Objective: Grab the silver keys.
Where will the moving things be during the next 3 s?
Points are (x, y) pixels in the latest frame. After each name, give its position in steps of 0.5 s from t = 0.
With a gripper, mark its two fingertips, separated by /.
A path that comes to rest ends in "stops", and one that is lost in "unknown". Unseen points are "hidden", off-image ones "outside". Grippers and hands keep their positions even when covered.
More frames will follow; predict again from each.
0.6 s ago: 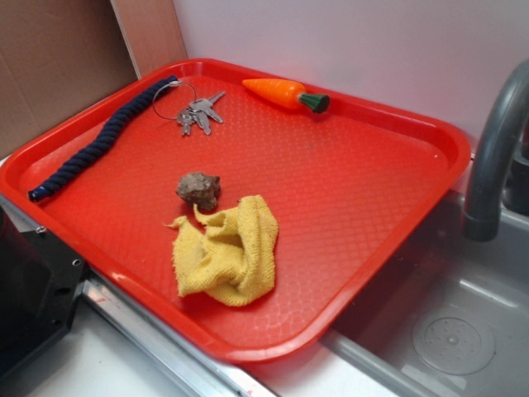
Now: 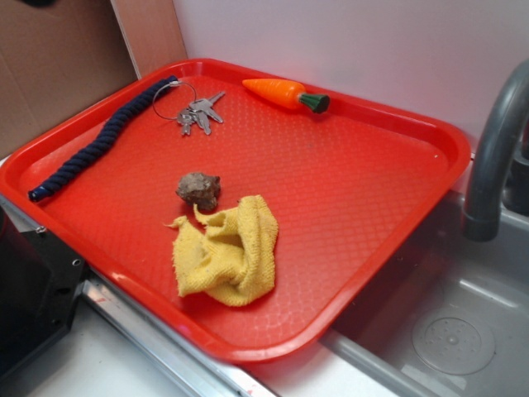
robot's right gripper: outside (121, 3)/(147, 21) (139, 32)/(167, 49) (151, 59)/(182, 69) (163, 68)/(193, 80) (200, 97)/(224, 110) (203, 103)/(213, 109)

